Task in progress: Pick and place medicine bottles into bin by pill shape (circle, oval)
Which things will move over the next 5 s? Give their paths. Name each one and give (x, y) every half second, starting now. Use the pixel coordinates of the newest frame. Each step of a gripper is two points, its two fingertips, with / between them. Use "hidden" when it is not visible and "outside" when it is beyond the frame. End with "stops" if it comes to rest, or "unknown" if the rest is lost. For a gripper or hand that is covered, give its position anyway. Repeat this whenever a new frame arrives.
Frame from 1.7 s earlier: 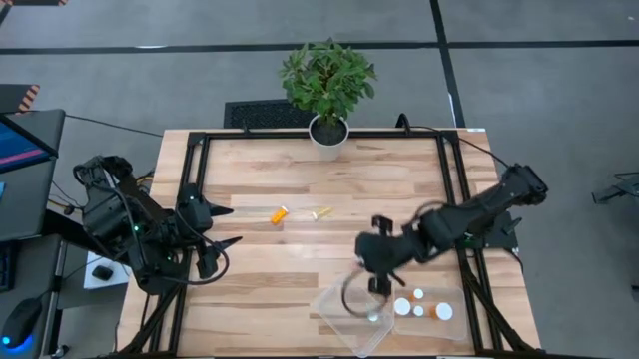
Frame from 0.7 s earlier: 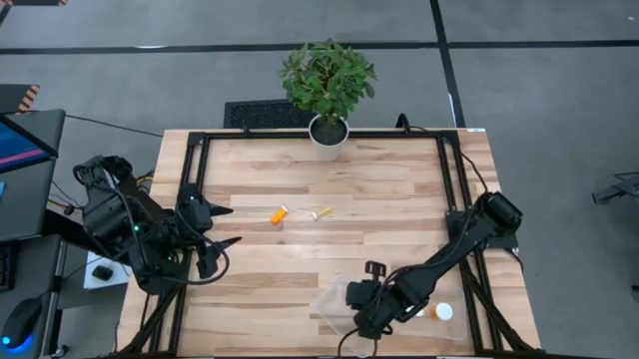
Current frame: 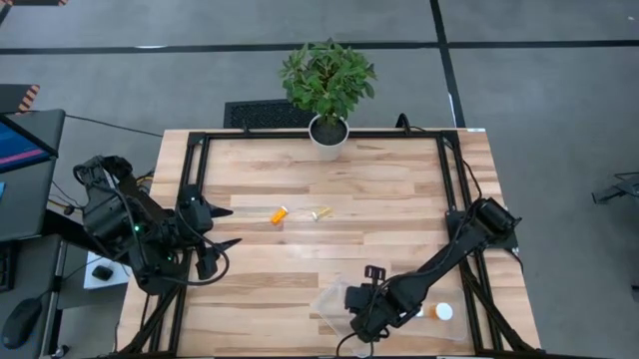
robot's left gripper: (233, 214)/(241, 239) (233, 214)/(241, 239) (233, 214)/(241, 239) (233, 214)/(241, 239) (233, 214)/(241, 239) (233, 215)/(241, 240) (233, 215)/(241, 239) (234, 216)/(243, 240) (233, 216)/(242, 239) (228, 208)/(237, 231) (253, 184)/(260, 208)
robot's right gripper: (359, 306)/(360, 297) (358, 306)/(359, 297) (360, 306)/(360, 297) (360, 307)/(361, 295) (361, 312)/(362, 296) (345, 284)/(346, 267) (331, 227)/(332, 211) (327, 229)/(325, 214) (319, 228)/(317, 215) (317, 228)/(315, 214) (314, 228)/(312, 214)

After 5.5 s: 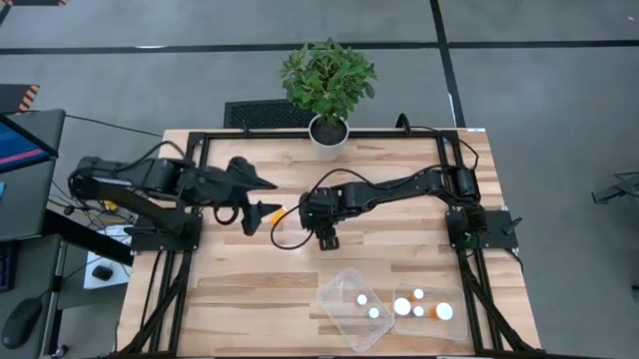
robot's left gripper: (274, 186)/(281, 206) (276, 201)/(282, 214) (275, 203)/(283, 216) (278, 207)/(281, 219) (264, 205)/(269, 218) (278, 215)/(282, 229) (236, 193)/(228, 205) (229, 186)/(221, 199) (231, 188)/(225, 202) stops
robot's right gripper: (315, 233)/(313, 219) (315, 235)/(313, 221) (313, 234)/(311, 221) (311, 233)/(309, 219) (311, 233)/(309, 219) (311, 233)/(309, 219) (318, 221)/(319, 208) (317, 224)/(314, 208) (317, 221)/(314, 204) (318, 223)/(315, 207) (325, 223)/(322, 208)

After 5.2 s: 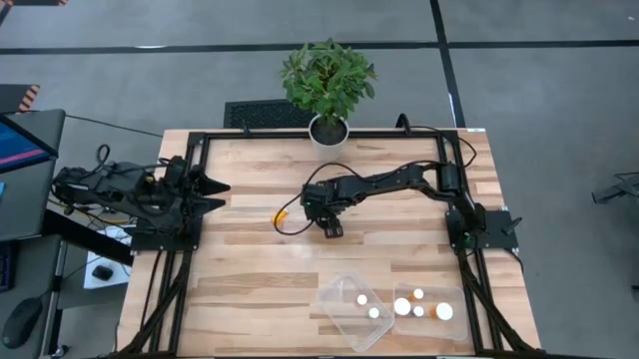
robot's left gripper: (232, 188)/(227, 202) (232, 188)/(228, 201) (232, 187)/(229, 201) (237, 182)/(238, 197) (261, 184)/(265, 202) (264, 176)/(267, 196) (277, 184)/(280, 204) (266, 177)/(268, 197) (272, 179)/(275, 200) (272, 183)/(274, 198) (273, 186)/(274, 197)
robot's right gripper: (325, 224)/(322, 209) (324, 220)/(323, 213) (296, 222)/(296, 215) (272, 194)/(273, 186) (267, 180)/(267, 172) (266, 188)/(265, 180) (266, 185)/(265, 176) (266, 185)/(265, 177) (266, 188)/(265, 179) (266, 191)/(265, 183) (266, 193)/(265, 185)

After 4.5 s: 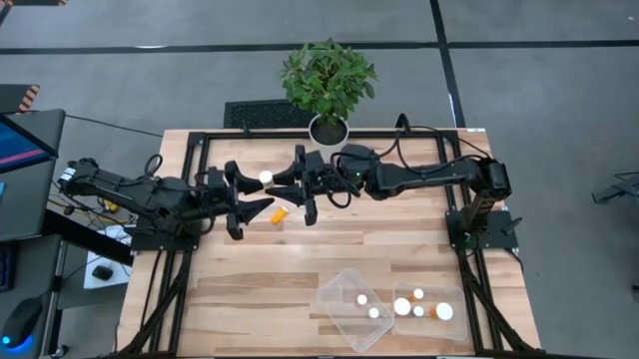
clear white-capped bottle with yellow pills: (267, 181) (267, 183) (267, 182) (267, 183) (267, 186) (268, 196) (277, 217) (287, 233) (290, 236) stops
robot's left gripper: (272, 183)/(274, 198) (273, 186)/(274, 197) (273, 189)/(274, 195) (273, 189)/(274, 196) (273, 193)/(274, 199) (273, 201)/(273, 207) (276, 220)/(276, 226) (284, 240)/(285, 246) stops
robot's right gripper: (266, 191)/(265, 183) (266, 193)/(265, 185) (266, 193)/(265, 185) (266, 193)/(265, 185) (266, 198)/(265, 185) (275, 204)/(272, 186) (299, 212)/(297, 195) (298, 230)/(294, 210) (298, 244)/(292, 224) stops

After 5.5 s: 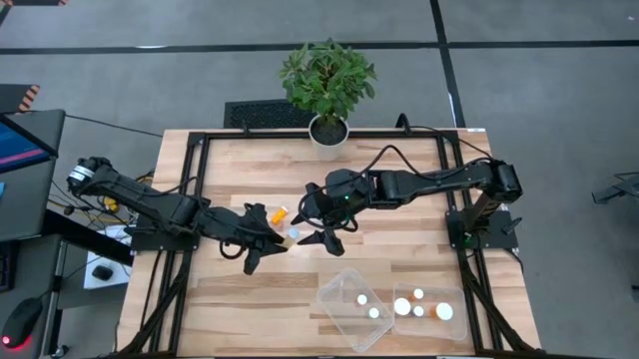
robot's left gripper: (287, 243)/(287, 249) (291, 247)/(291, 253) (292, 247)/(292, 253) (292, 246)/(292, 252) (293, 245)/(293, 251) (291, 248)/(291, 258) (276, 260)/(272, 272) (257, 232)/(251, 244) (252, 229)/(247, 242) stops
robot's right gripper: (297, 245)/(292, 225) (301, 245)/(296, 226) (300, 246)/(296, 227) (300, 247)/(296, 230) (299, 245)/(296, 234) (301, 244)/(298, 236) (342, 268)/(340, 259) (343, 294)/(342, 286) (343, 299)/(343, 291) (341, 294)/(341, 286) (345, 292)/(345, 284)

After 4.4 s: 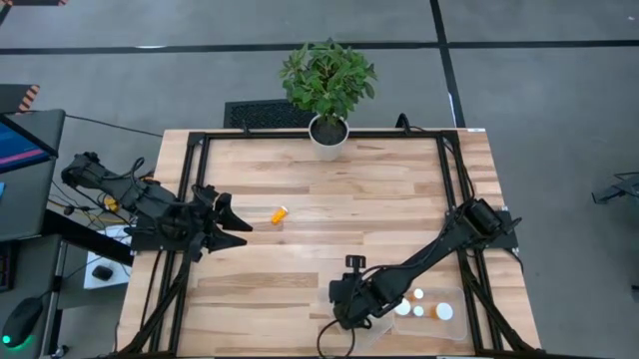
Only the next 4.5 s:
robot's left gripper: (252, 230)/(247, 242) (252, 229)/(247, 241) (253, 227)/(252, 240) (261, 221)/(268, 233) (268, 211)/(277, 223) (269, 214)/(277, 225) (270, 220)/(275, 227) (272, 225)/(273, 225) (278, 239)/(278, 239) (267, 210)/(275, 216)
robot's right gripper: (341, 292)/(341, 285) (345, 292)/(345, 284) (347, 299)/(347, 284) (345, 302)/(344, 286) (353, 292)/(353, 275) (356, 294)/(356, 277) (356, 294)/(356, 277) (356, 293)/(356, 276) (346, 280)/(347, 263) (346, 270)/(347, 253)

